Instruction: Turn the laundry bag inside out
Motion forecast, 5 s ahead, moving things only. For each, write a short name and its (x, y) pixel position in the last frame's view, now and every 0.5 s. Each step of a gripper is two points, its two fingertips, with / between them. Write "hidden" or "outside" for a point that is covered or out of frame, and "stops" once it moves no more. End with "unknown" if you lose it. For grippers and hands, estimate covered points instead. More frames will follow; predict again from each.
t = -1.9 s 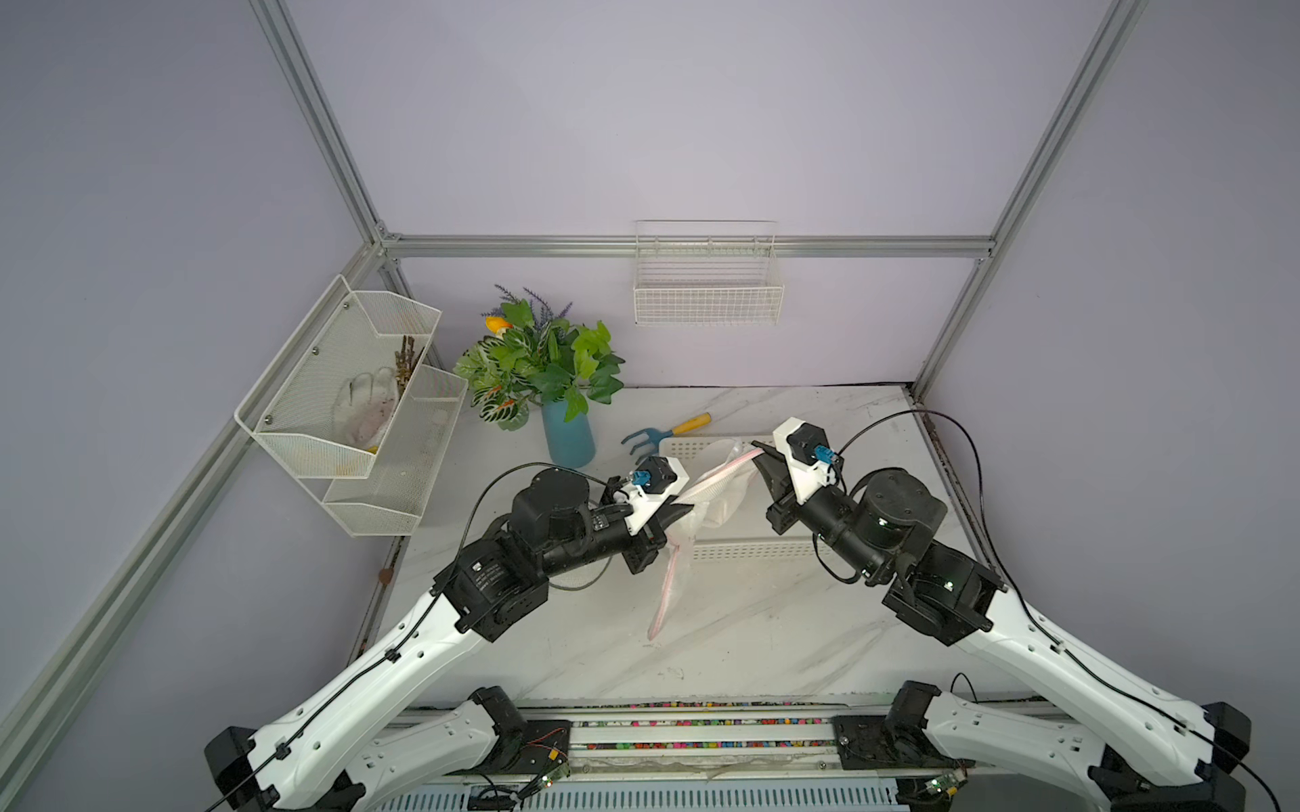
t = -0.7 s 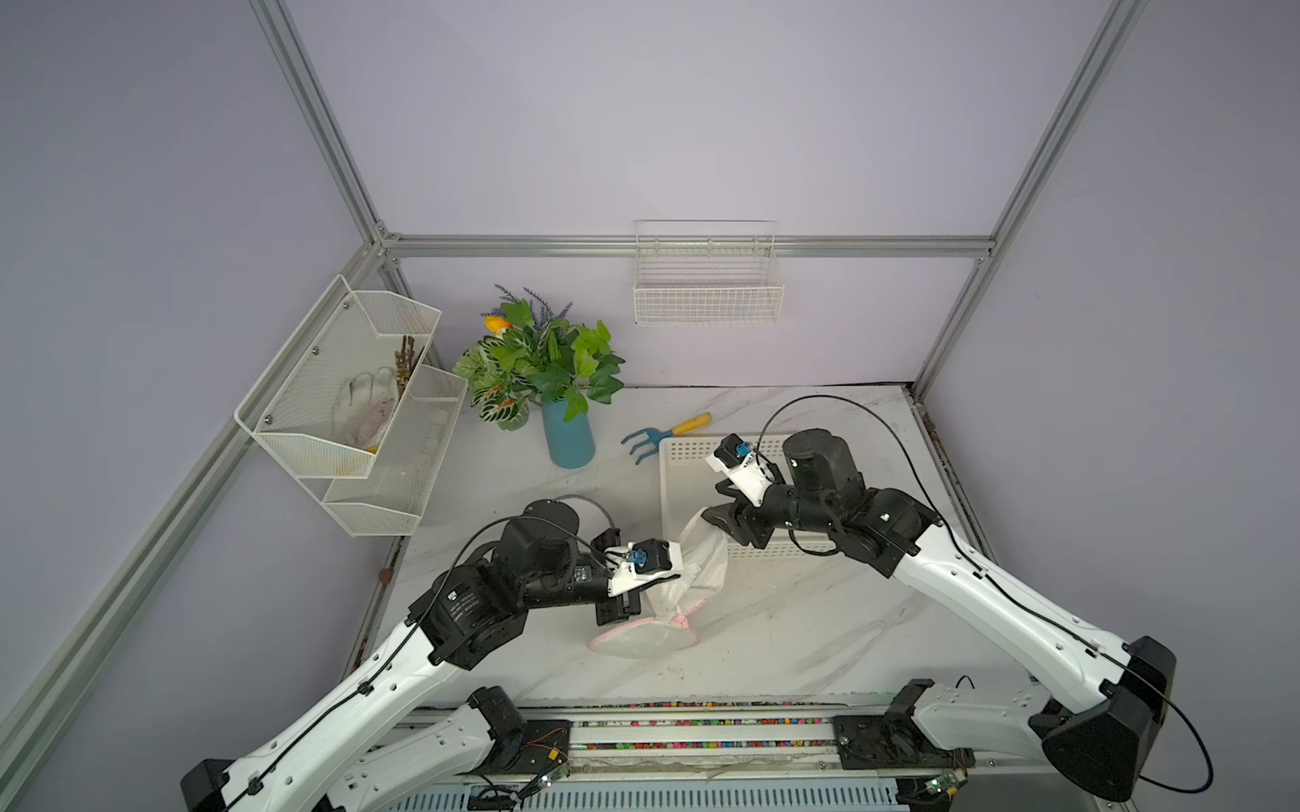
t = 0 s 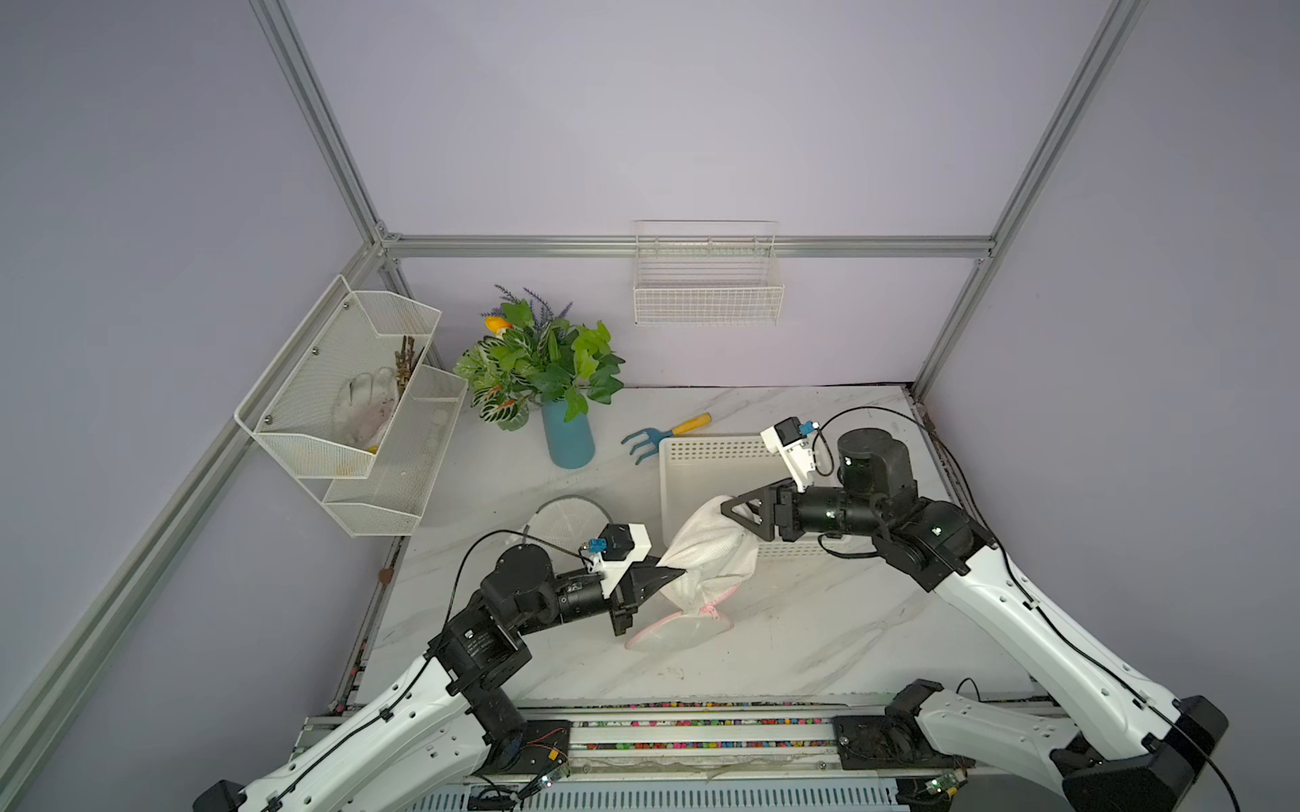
white mesh laundry bag with pink trim: (697, 572) (703, 568) (695, 599) (699, 576) (700, 550) (702, 534) (706, 553) (708, 557) (704, 544) (703, 536) (707, 556)
robot's left gripper: (682, 564)/(683, 566) (689, 566)/(690, 568) (697, 576)/(698, 579) (687, 555)/(688, 557) (683, 542)/(684, 544) (687, 533)/(688, 535) (691, 541)/(692, 543) (698, 524)/(699, 526) (686, 507)/(687, 508) (694, 517)/(695, 518) (697, 529)/(697, 531)
robot's right gripper: (722, 511)/(737, 504) (724, 508)/(729, 507) (713, 528)/(716, 527) (732, 501)/(748, 500) (740, 498)/(752, 498) (734, 484)/(738, 485) (744, 476)/(745, 476) (734, 525)/(739, 526) (777, 488)/(799, 482) (764, 505)/(776, 479) (749, 518)/(752, 487)

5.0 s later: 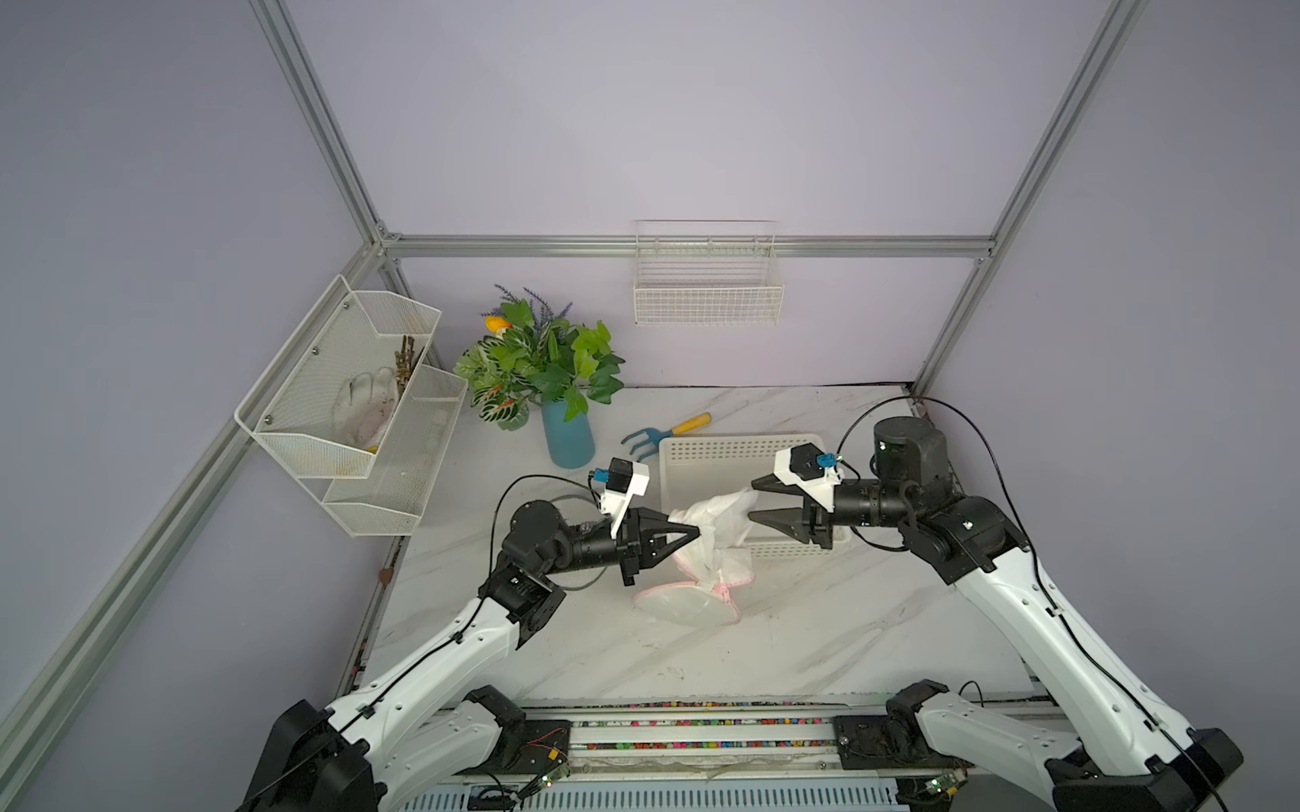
white mesh laundry bag with pink trim: (707, 556) (711, 562) (704, 564) (699, 551) (700, 559) (707, 561) (715, 557) (725, 532) (723, 518) (719, 503) (715, 514)
robot's left gripper: (697, 529)/(697, 531) (699, 536)/(700, 537) (694, 518)/(696, 530) (682, 507)/(689, 527) (681, 510)/(682, 511) (688, 501)/(689, 501) (660, 496)/(676, 508) (645, 479)/(667, 509) (661, 515)/(681, 556) (674, 519)/(681, 531) (665, 501)/(666, 503)
robot's right gripper: (749, 518)/(752, 487) (751, 529)/(751, 508) (750, 540)/(750, 536) (751, 544)/(750, 540) (752, 566)/(751, 562) (762, 562)/(762, 558) (762, 555)/(763, 551) (767, 527)/(768, 525) (761, 515)/(762, 514) (761, 508)/(762, 506) (763, 532)/(764, 530)

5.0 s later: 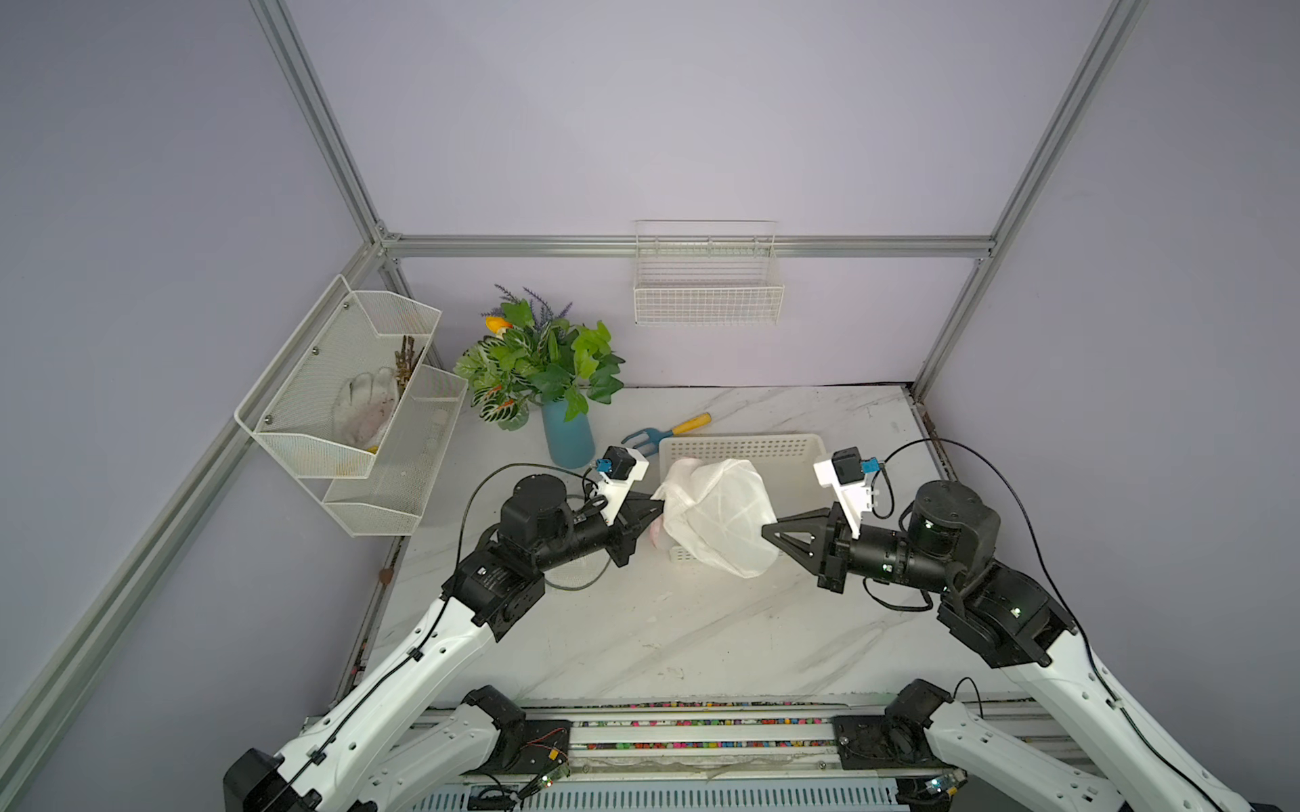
white mesh laundry bag with pink trim: (715, 514) (723, 530) (750, 491) (738, 475) (727, 458) (724, 469) (720, 490) (732, 516) (737, 536) (739, 542) (750, 524)
robot's left gripper: (665, 501)/(666, 503) (676, 512)/(681, 516) (640, 482)/(670, 512) (696, 453)/(718, 507) (699, 432)/(713, 462) (701, 433)/(702, 435) (684, 420)/(685, 422) (701, 450)/(702, 452) (714, 459)/(715, 461) (725, 467)/(725, 469) (737, 469)/(737, 473)
robot's right gripper: (763, 532)/(764, 530) (766, 537)/(766, 534) (781, 472)/(782, 471) (771, 428)/(771, 429) (767, 427)/(767, 429) (759, 435)/(760, 440) (817, 461)/(836, 453) (783, 519)/(803, 485) (812, 528)/(831, 494) (787, 525)/(800, 494) (781, 501)/(784, 493)

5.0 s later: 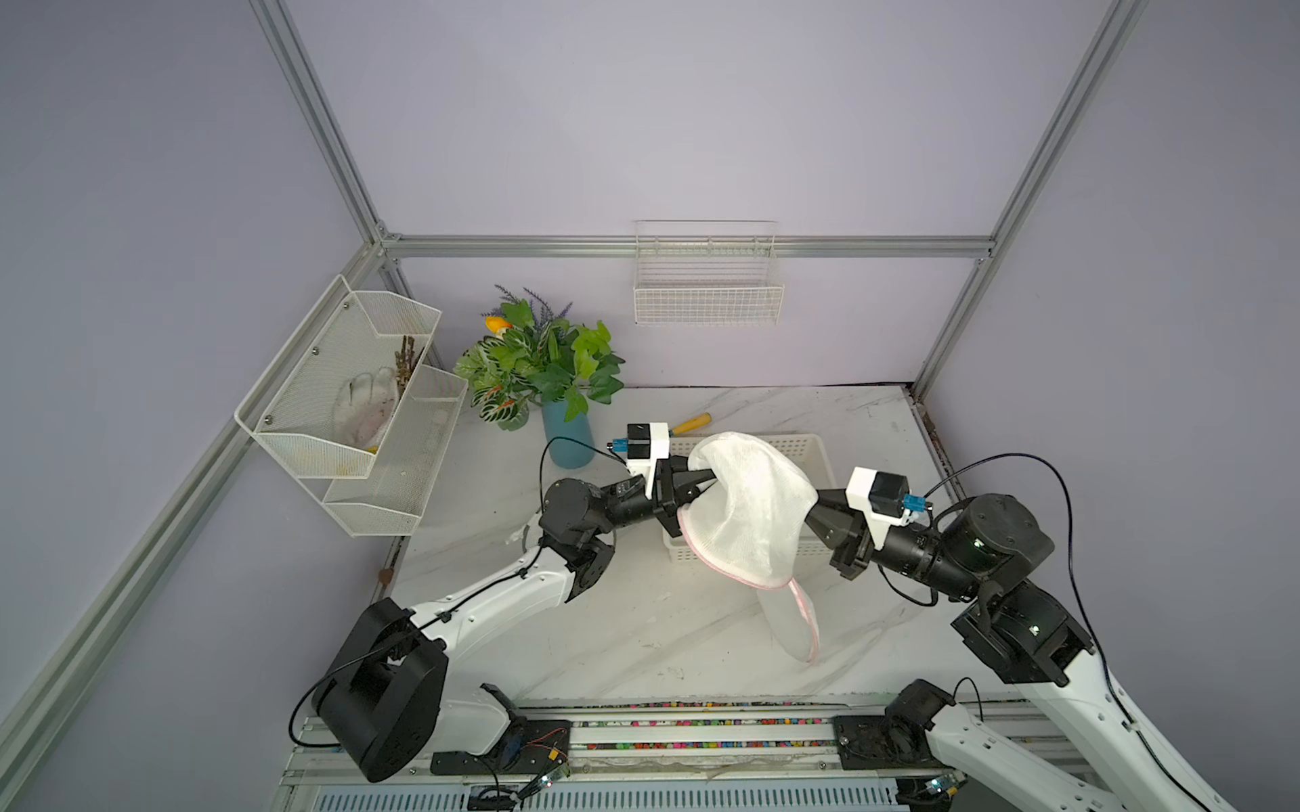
white mesh laundry bag with pink trim: (750, 524) (766, 491) (783, 457) (747, 449) (728, 451) (721, 451) (733, 473) (738, 567) (705, 532) (695, 532) (691, 550)
robot's left gripper: (737, 469)/(737, 473) (712, 437)/(735, 478) (673, 454)/(710, 484) (750, 485)/(785, 529) (754, 495)/(777, 523) (764, 504)/(770, 511) (761, 526)/(762, 527) (734, 525)/(735, 526) (722, 509)/(723, 509) stops
robot's right gripper: (781, 500)/(784, 493) (816, 466)/(819, 464) (843, 427)/(846, 426) (787, 441)/(790, 440) (773, 444)/(777, 442) (765, 448)/(768, 447) (770, 476)/(777, 473) (750, 498)/(783, 490) (740, 527)/(757, 520) (740, 542)/(752, 523) (723, 536)/(732, 517)

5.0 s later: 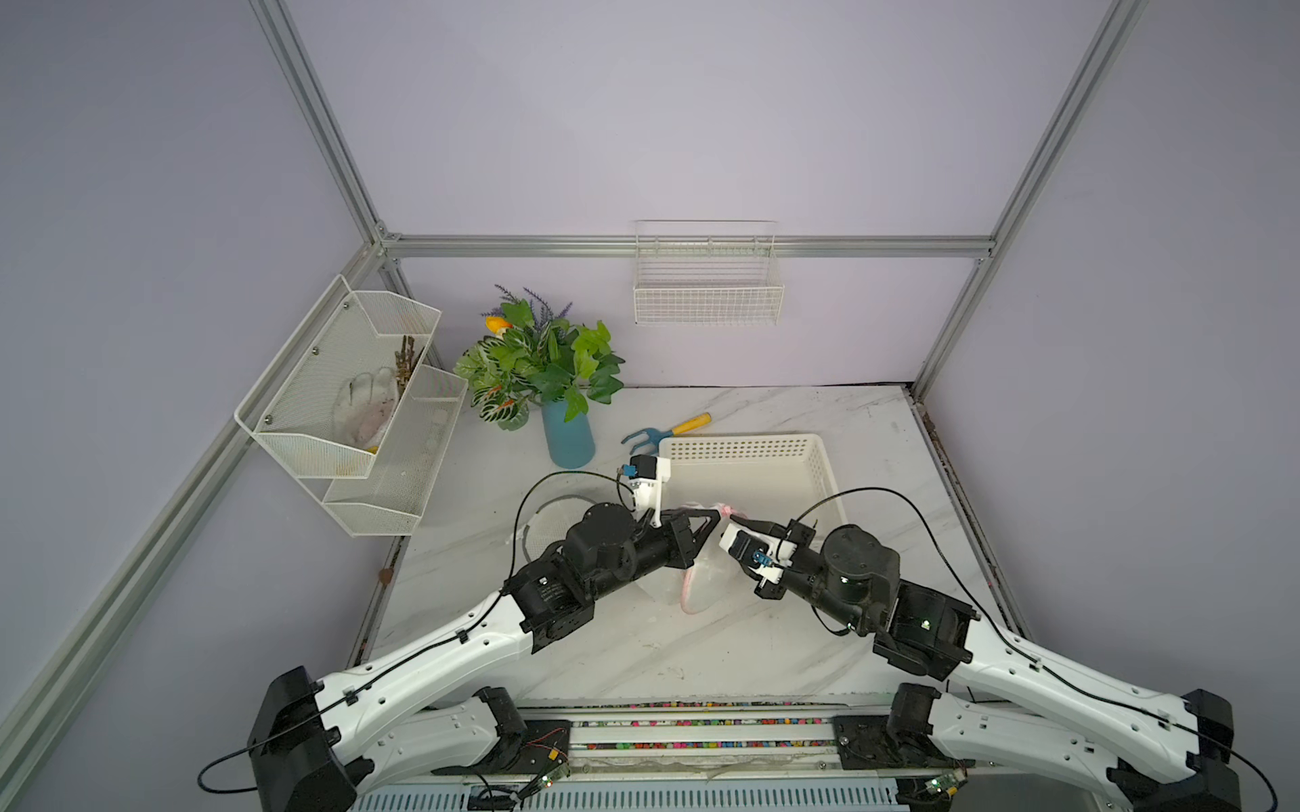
white mesh laundry bag with pink trim: (691, 550) (689, 554) (686, 553) (691, 553) (693, 557) (696, 564) (700, 572) (708, 561) (710, 571) (705, 595) (704, 587)
robot's left gripper: (716, 515)/(717, 515) (716, 517)/(717, 517) (718, 520)/(719, 520) (707, 523)/(708, 523) (707, 533)/(707, 534) (697, 540)/(698, 540) (687, 542)/(694, 547) (644, 566)/(672, 584) (646, 548)/(676, 581) (683, 548)/(704, 580) (700, 566)/(702, 570)
robot's right gripper: (723, 536)/(732, 517) (728, 521)/(735, 509) (730, 516)/(732, 514) (728, 520)/(730, 518) (728, 535)/(730, 535) (749, 545)/(750, 545) (742, 552)/(744, 553) (732, 532)/(734, 532) (721, 549)/(723, 549) (710, 564)/(712, 564) (713, 560)/(714, 560)

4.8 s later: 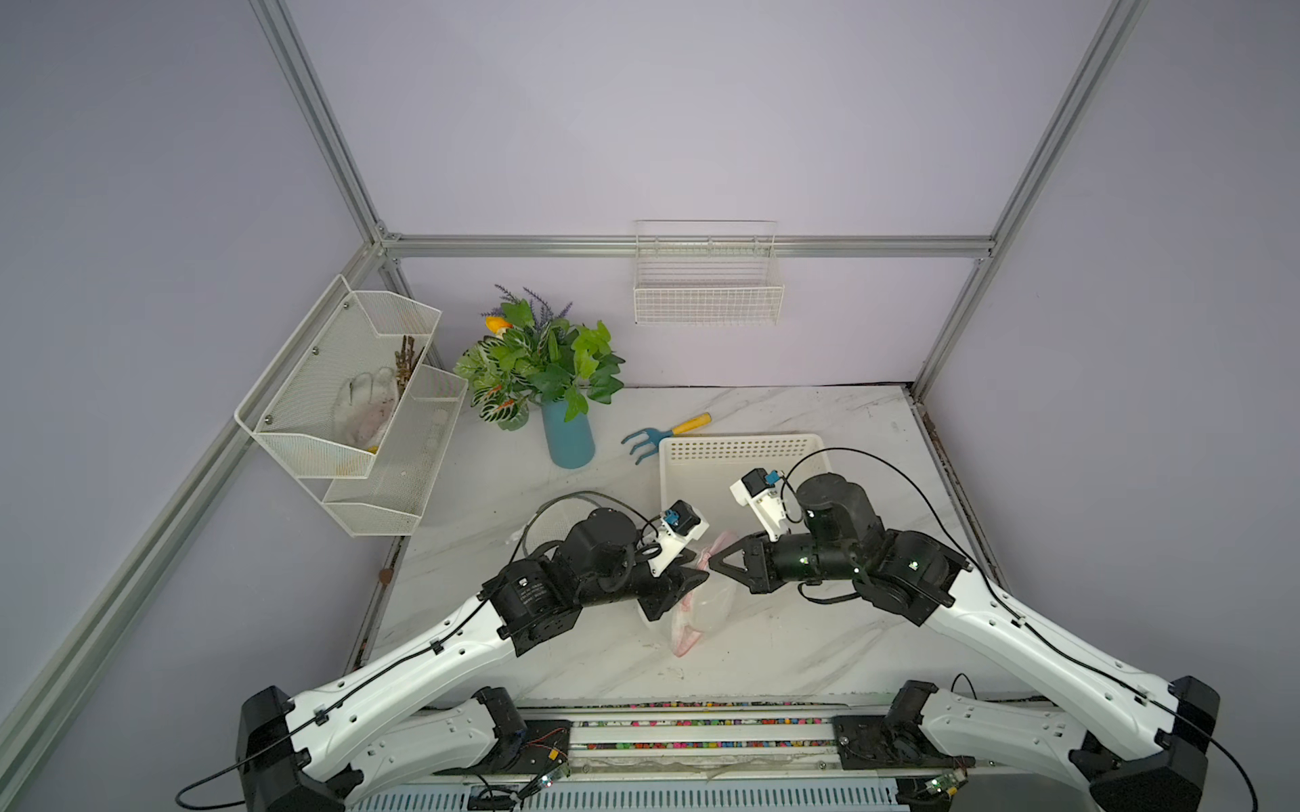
robot's left gripper: (694, 557)/(707, 576) (700, 566)/(701, 567) (679, 575)/(680, 576) (669, 570)/(691, 602) (654, 554)/(680, 591) (655, 566)/(677, 608) (695, 569)/(710, 604) (695, 580)/(702, 595) (698, 586)/(699, 588) (680, 587)/(681, 589) (667, 577)/(686, 609)
robot's right gripper: (711, 563)/(712, 562) (720, 550)/(721, 550) (758, 546)/(760, 546) (740, 562)/(741, 562) (724, 573)/(726, 572) (724, 577)/(725, 576) (707, 583)/(708, 583) (709, 583)/(710, 582) (721, 570)/(723, 569) (755, 575)/(757, 575) (745, 574)/(746, 574)

